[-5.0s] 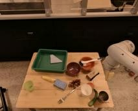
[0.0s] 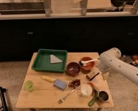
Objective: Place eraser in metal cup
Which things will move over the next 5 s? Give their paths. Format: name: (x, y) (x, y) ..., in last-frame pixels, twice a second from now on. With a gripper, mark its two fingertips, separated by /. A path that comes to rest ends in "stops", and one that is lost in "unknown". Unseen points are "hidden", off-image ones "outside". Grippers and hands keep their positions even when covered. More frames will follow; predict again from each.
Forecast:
robot's right gripper: (104, 80)/(95, 68) (104, 81)/(94, 69) (104, 81)/(94, 69) (103, 81)/(93, 70) (102, 81)/(92, 70) (101, 81)/(91, 71) (101, 81)/(91, 71) (101, 82)/(91, 72) (100, 82)/(91, 72) (100, 83)/(91, 73) (100, 83)/(90, 73)

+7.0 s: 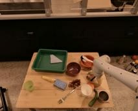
wooden eraser with black edge: (93, 76) (93, 76) (93, 77) (95, 79) (95, 78) (97, 73) (98, 74) (99, 78) (101, 84) (103, 91) (104, 94)
robot's right gripper: (99, 85)/(90, 76) (99, 85)/(90, 75) (97, 84)/(91, 77) (95, 80)/(94, 80) (96, 79)/(95, 79) (98, 74)/(97, 73) (98, 74)/(97, 73) (99, 78)/(99, 77) (101, 84)/(100, 83) (103, 90)/(102, 90) (104, 93)/(103, 93)

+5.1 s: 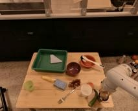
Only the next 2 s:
robot's right gripper: (104, 93)/(103, 93) (105, 95)/(104, 94) (109, 97)/(102, 94) (114, 98)/(97, 92) (115, 99)/(97, 93)

